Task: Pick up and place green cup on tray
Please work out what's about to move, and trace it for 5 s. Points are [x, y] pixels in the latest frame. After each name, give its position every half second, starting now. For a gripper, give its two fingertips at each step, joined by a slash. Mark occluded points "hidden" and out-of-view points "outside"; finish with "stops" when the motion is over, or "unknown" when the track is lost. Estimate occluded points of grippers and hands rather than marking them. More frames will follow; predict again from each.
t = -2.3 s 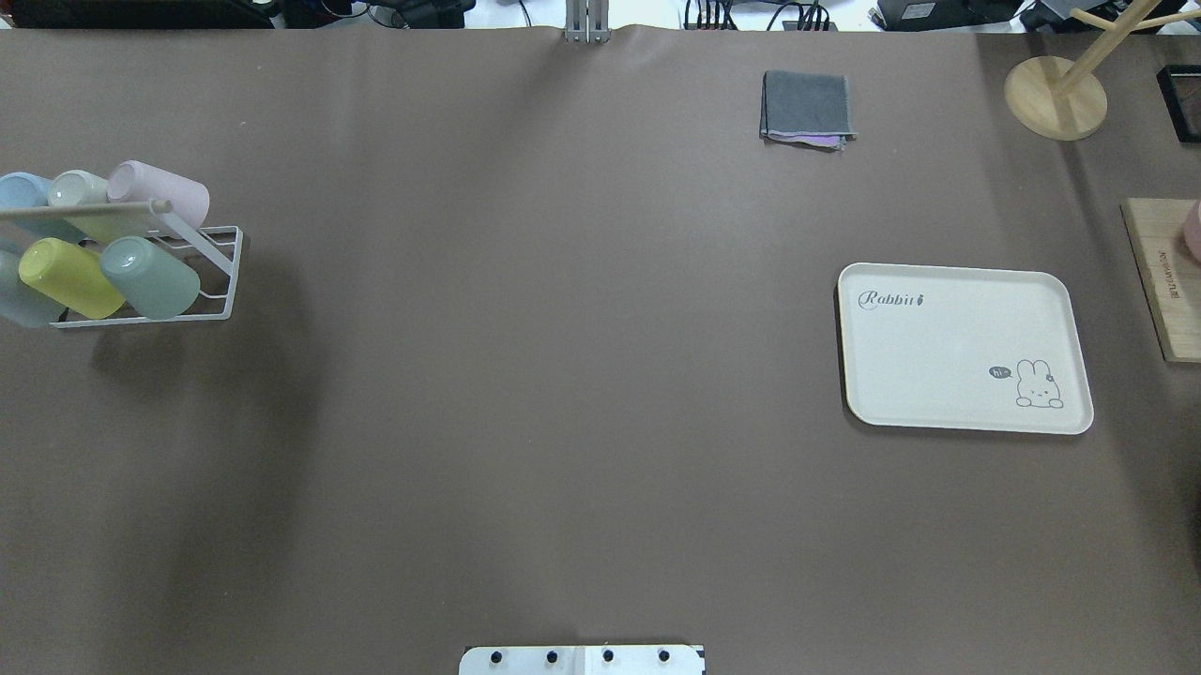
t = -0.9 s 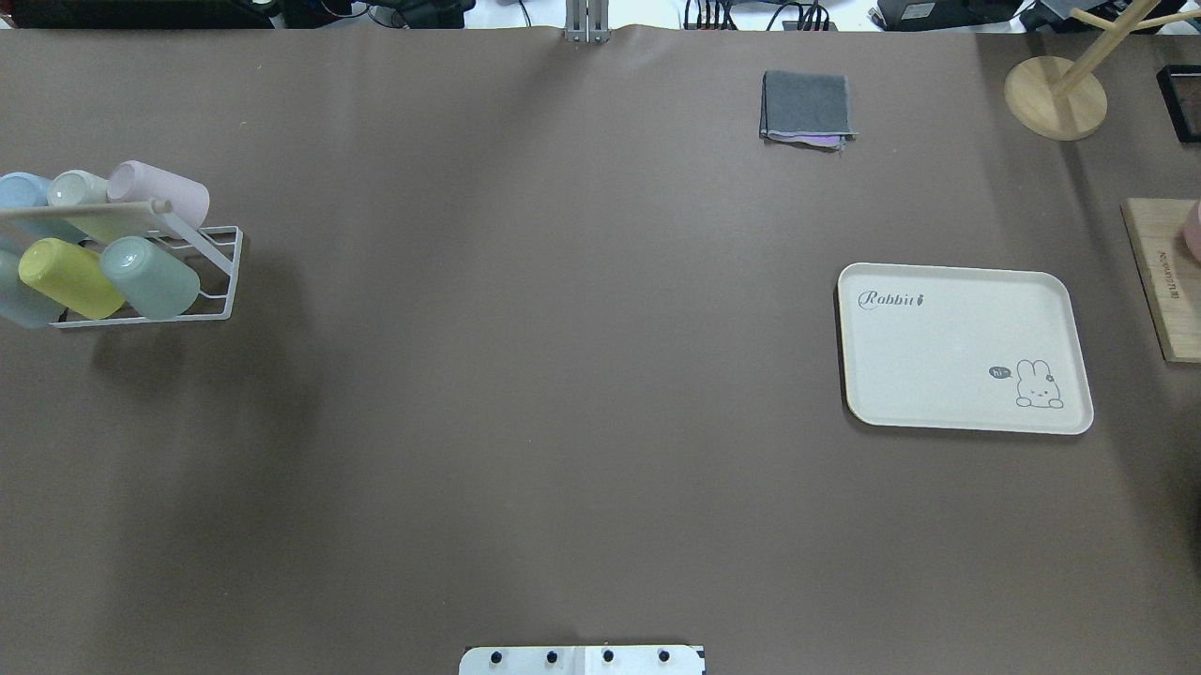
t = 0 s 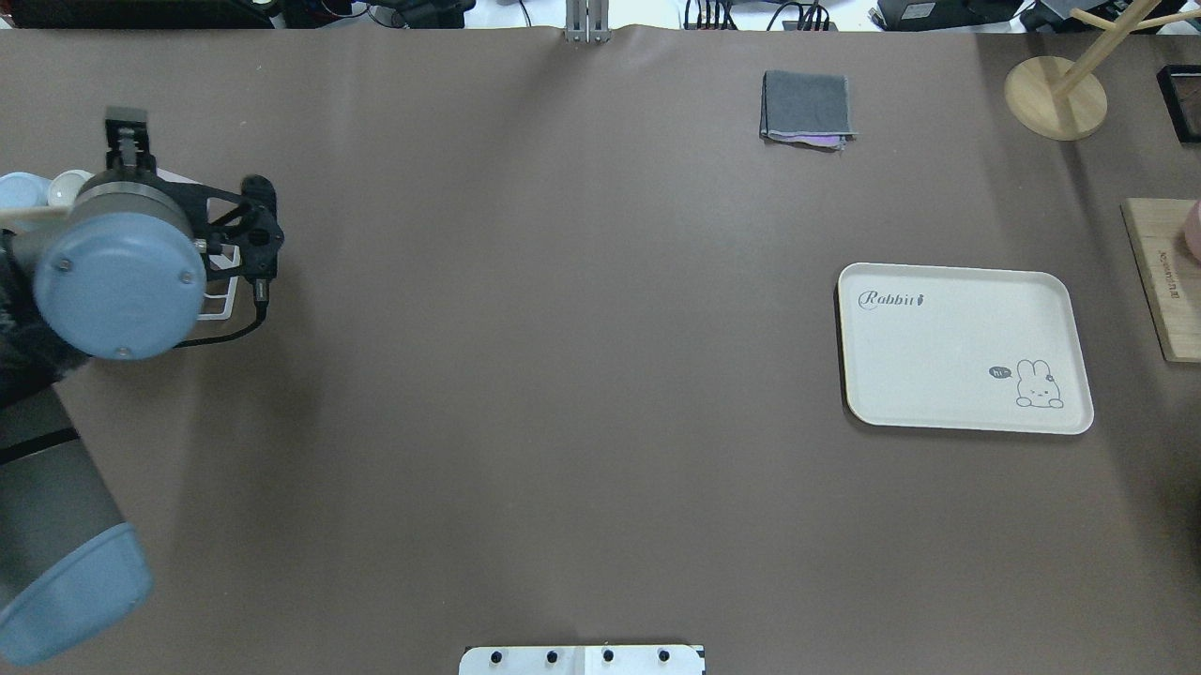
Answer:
green cup: hidden hidden [150, 277] [144, 279] [138, 282] [134, 285] [138, 270] [157, 247] stops
white rabbit tray: [965, 349] [965, 349] [965, 349] [965, 349] [965, 349] [965, 349] [965, 349] [963, 366] [966, 355] [954, 337] [925, 304]
robot's left gripper: [133, 144]/[141, 235] [236, 144]/[183, 207] [242, 180]/[175, 224] [226, 196]/[157, 237] [216, 212]/[145, 251] [213, 194]/[139, 234] [195, 225]/[121, 266] [184, 256]/[112, 298] [178, 256]/[107, 300] [181, 250]/[111, 293] [195, 239]/[124, 277]
robot's right gripper: outside outside [1067, 332]/[1137, 331] [1062, 364]/[1125, 358] [1058, 377]/[1120, 370] [1059, 378]/[1107, 373] [1069, 377]/[1088, 375] [1075, 376]/[1080, 376] [1085, 363]/[1089, 363] [1076, 349]/[1080, 349] [1057, 319]/[1060, 318]

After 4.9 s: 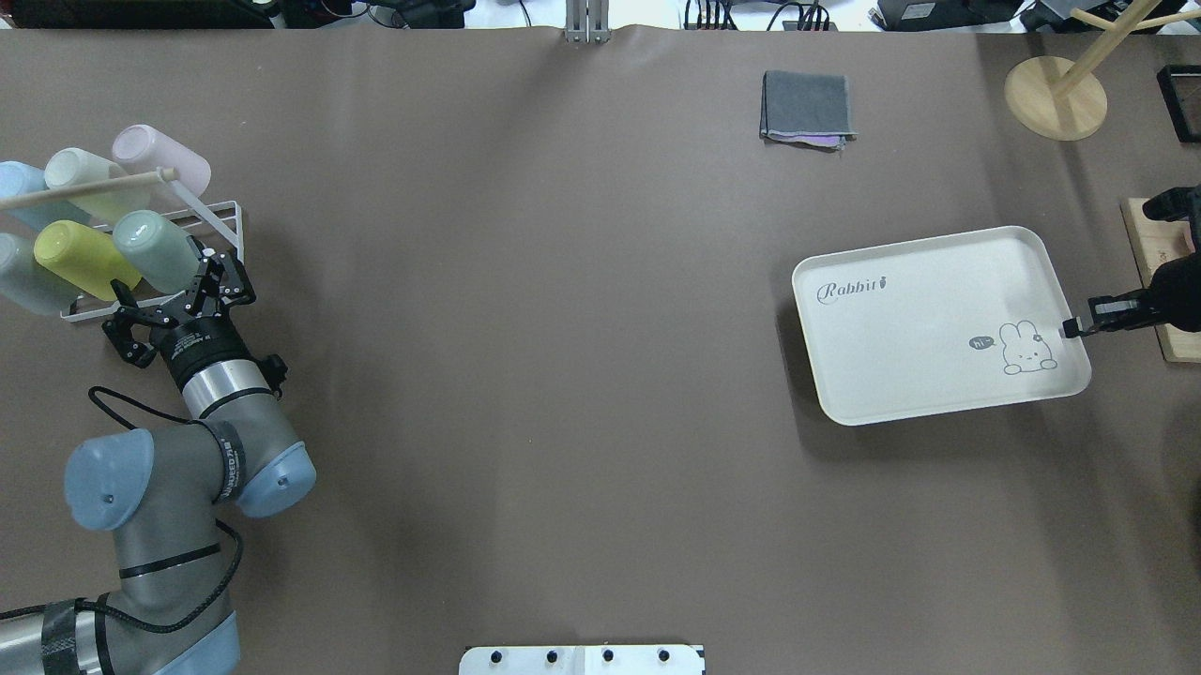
green cup: [159, 249] [159, 249] [162, 244] [166, 239] [163, 240] [163, 240] [161, 239] [159, 237] [146, 224] [109, 225] [153, 265]
white rabbit tray: [942, 324] [873, 259] [765, 235] [659, 245] [598, 264] [583, 282] [579, 300] [576, 315] stops
robot's left gripper: [191, 242]/[120, 281] [194, 236]/[125, 273] [197, 223]/[129, 259] [204, 211]/[136, 246] [194, 209]/[128, 245] [193, 208]/[126, 243] [191, 205]/[126, 240] [182, 202]/[126, 233] [168, 190]/[118, 219] [117, 170]/[63, 204] [150, 240]/[129, 294]
robot's right gripper: [1067, 331]/[1070, 331] [1008, 273]/[1011, 273] [894, 244]/[897, 245] [774, 262]/[777, 262] [716, 293]/[719, 294] [699, 315]/[702, 315] [691, 333]/[694, 334] [694, 337]/[698, 338] [685, 333]/[708, 337] [674, 311]/[735, 321] [732, 247]/[794, 264]

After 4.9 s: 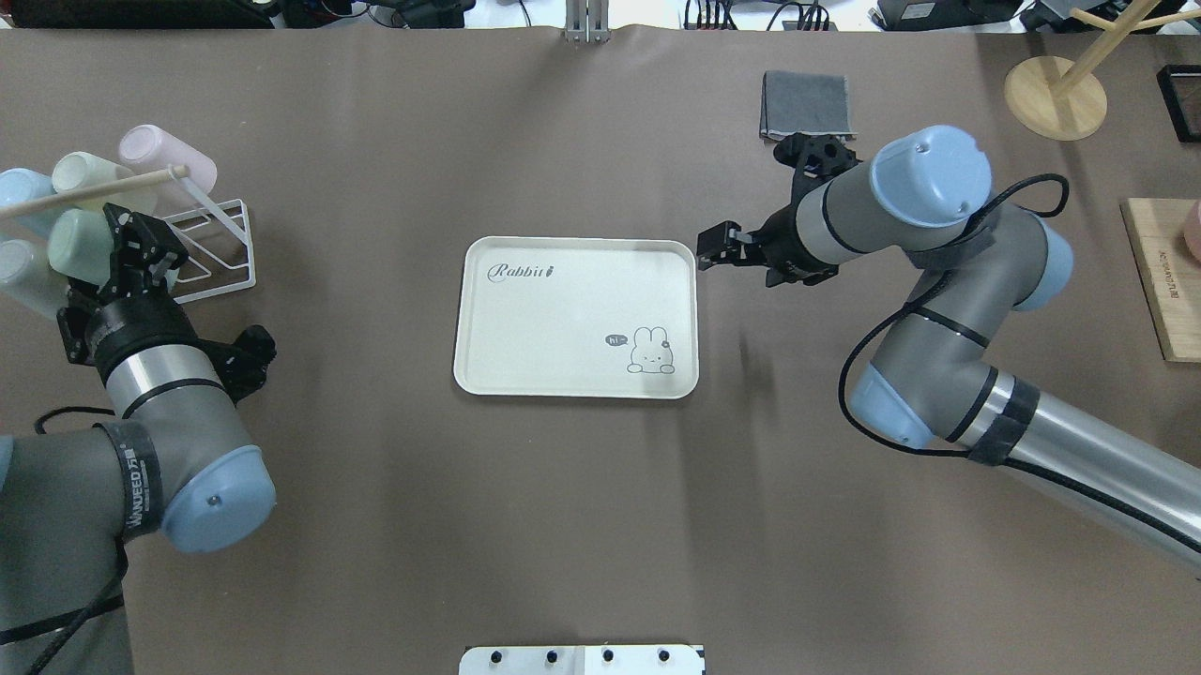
green cup: [88, 246] [313, 313] [461, 332] [522, 343] [554, 354] [557, 329] [561, 304] [565, 281] [568, 268] stops
robot's left gripper: [117, 210]/[80, 258] [316, 292]/[330, 345] [442, 328]/[482, 370] [505, 372]/[557, 402] [527, 350]/[581, 369] [552, 312]/[604, 326] [546, 300]/[596, 307] [542, 290]/[591, 295] [545, 275]/[593, 280] [552, 267]/[600, 272] [541, 269]/[590, 269]
robot's right gripper: [700, 270]/[761, 284] [846, 234]/[911, 253] [996, 253]/[1073, 255] [1119, 294]/[1199, 285] outside outside outside stops

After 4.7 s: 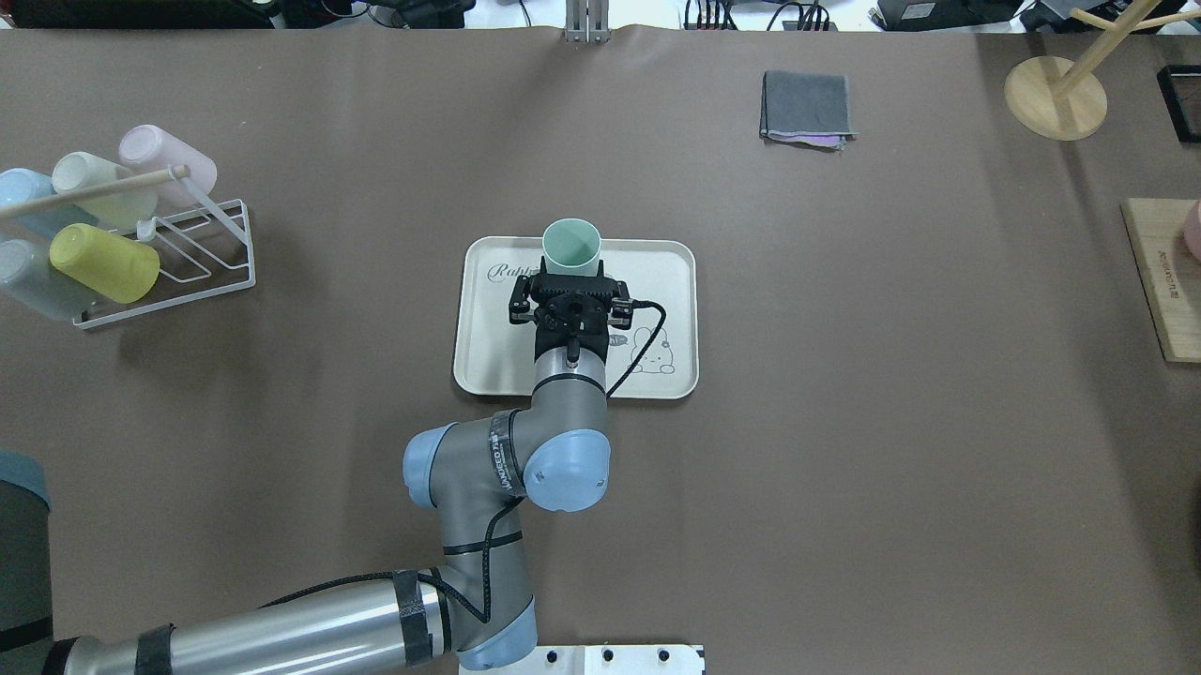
green cup: [570, 253] [567, 265] [564, 277] [565, 286] [569, 294] [572, 306] stops
robot's left gripper: [547, 263]/[595, 266] [540, 274]/[589, 274] [542, 287]/[590, 284] [541, 290]/[589, 287] [543, 296]/[594, 294] [537, 303]/[603, 300] [545, 292]/[615, 290] [522, 275]/[600, 280] [483, 264]/[564, 289] [420, 236]/[498, 267] [294, 174]/[370, 213]

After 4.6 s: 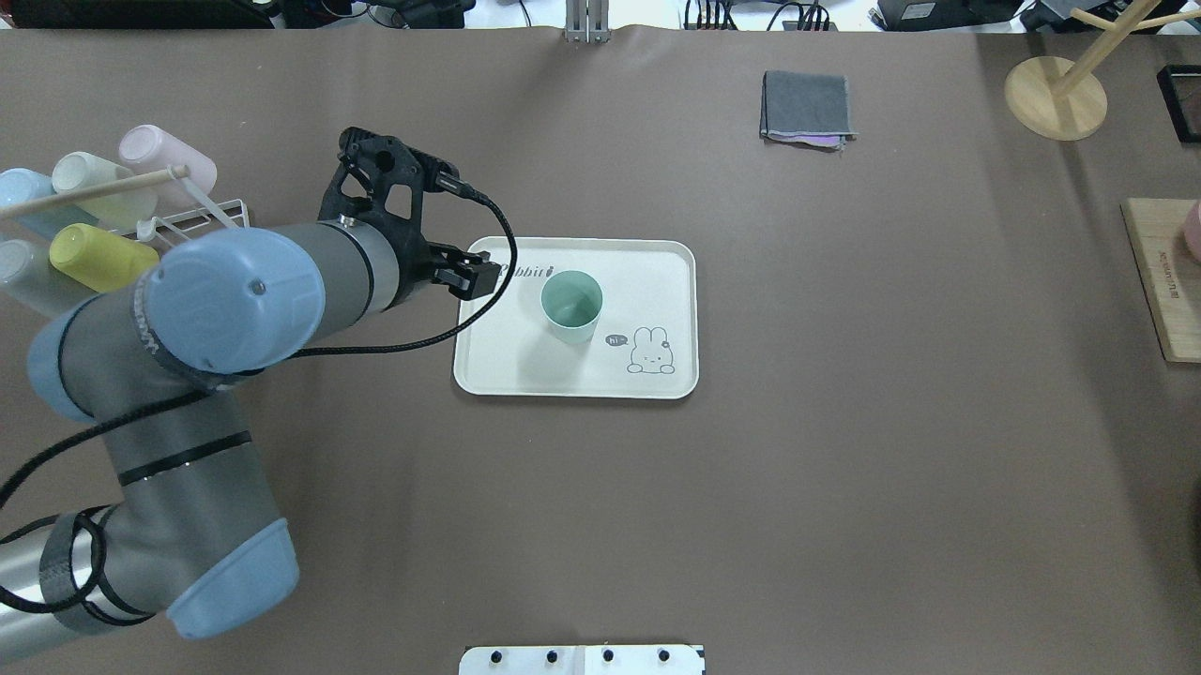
robot's left gripper: [407, 230]/[484, 261] [267, 162]/[343, 201] [36, 121]/[115, 162] outside outside outside outside outside outside outside outside

